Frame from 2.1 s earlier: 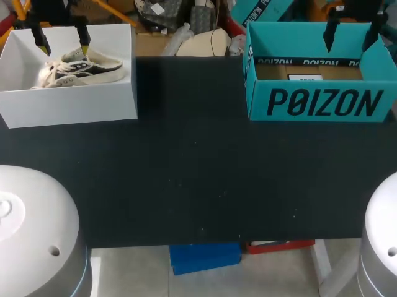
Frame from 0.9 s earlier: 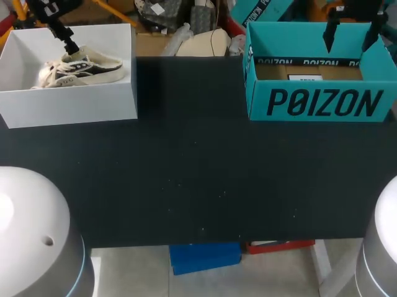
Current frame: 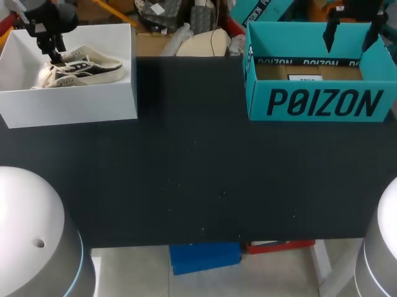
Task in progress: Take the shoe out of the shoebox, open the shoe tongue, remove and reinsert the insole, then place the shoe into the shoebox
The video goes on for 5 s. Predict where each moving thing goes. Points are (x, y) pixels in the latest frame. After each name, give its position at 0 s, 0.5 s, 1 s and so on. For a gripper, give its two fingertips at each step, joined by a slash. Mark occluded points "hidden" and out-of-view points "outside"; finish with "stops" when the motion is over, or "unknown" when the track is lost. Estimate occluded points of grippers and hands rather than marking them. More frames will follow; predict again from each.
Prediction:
black and white canvas shoe: (73, 88) (73, 88) (73, 88) (73, 88) (72, 84) (78, 63) (102, 68) (140, 107) (165, 138) (176, 154) (179, 159)
robot's left gripper: (63, 51)/(63, 65) (67, 63)/(67, 74) (74, 79)/(74, 92) (82, 87)/(81, 94) (84, 83)/(84, 84) (83, 50)/(83, 51) (114, 47)/(114, 48) (157, 101)/(156, 103) (180, 128)/(180, 129) (190, 147)/(190, 148) (200, 144)/(197, 152)

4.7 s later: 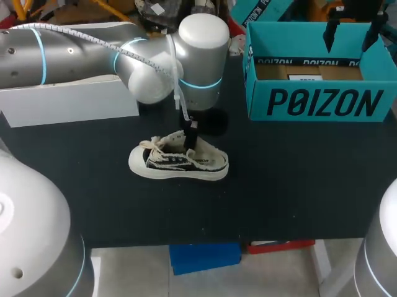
robot's left gripper: (192, 150)/(192, 151) (203, 134)/(197, 150) (173, 111)/(165, 135) (133, 108)/(124, 134) (122, 110)/(113, 136) stops
robot's right gripper: (329, 51)/(361, 50) (329, 51)/(361, 50) (329, 51)/(361, 50) (329, 51)/(361, 50) (329, 51)/(361, 50) (329, 51)/(361, 50) (325, 51)/(355, 50) (263, 86)/(290, 75) (259, 93)/(281, 78) (225, 128)/(236, 103) (222, 138)/(230, 114)

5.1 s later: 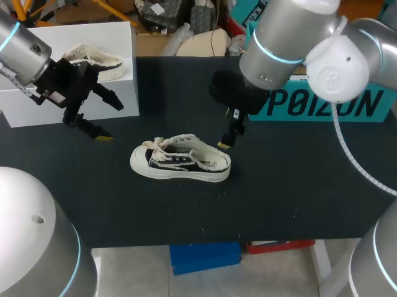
robot's left gripper: (121, 110)/(113, 137) (121, 110)/(113, 137) (121, 110)/(113, 137) (121, 110)/(113, 137) (121, 110)/(113, 137) (121, 110)/(113, 137) (121, 110)/(113, 137) (121, 110)/(113, 137) (121, 110)/(113, 137) (127, 108)/(121, 135) (141, 114)/(148, 135)
robot's right gripper: (221, 144)/(228, 119) (226, 152)/(230, 125) (228, 157)/(230, 129) (225, 169)/(228, 141) (222, 172)/(224, 146) (214, 177)/(216, 150) (208, 180)/(211, 154) (208, 181)/(211, 156) stops

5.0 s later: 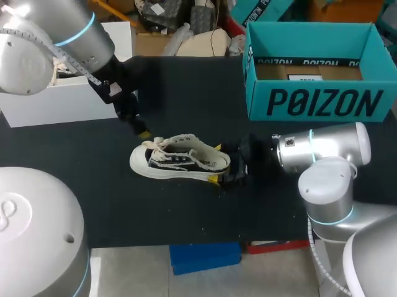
robot's left gripper: (141, 114)/(148, 135) (138, 113)/(150, 133) (138, 115)/(162, 130) (139, 117)/(171, 124) (166, 127)/(198, 138) (173, 140)/(203, 152) (171, 146)/(198, 161) (174, 147)/(186, 155) (181, 149)/(182, 149) (169, 142)/(170, 142) (152, 140)/(153, 140)

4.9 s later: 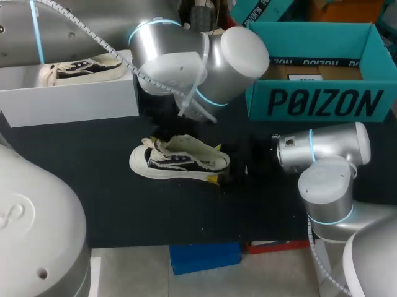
robot's left gripper: (154, 140)/(155, 140) (142, 140)/(146, 141) (120, 136)/(146, 145) (108, 140)/(138, 150) (108, 145)/(138, 155) (125, 127)/(155, 140) (169, 120)/(184, 131) (190, 126)/(190, 126) (187, 135)/(187, 135) (188, 137)/(188, 137) (189, 141)/(189, 141)

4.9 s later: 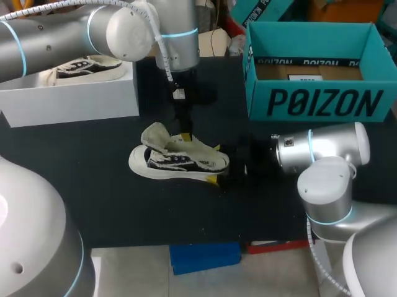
robot's left gripper: (189, 141)/(189, 141) (193, 136)/(193, 136) (187, 145)/(187, 145) (190, 156)/(190, 156) (192, 168)/(192, 168) (193, 173)/(193, 173) (192, 174)/(192, 174) (192, 170)/(190, 176) (191, 170)/(190, 174) (188, 167)/(187, 174) (186, 159)/(186, 167)

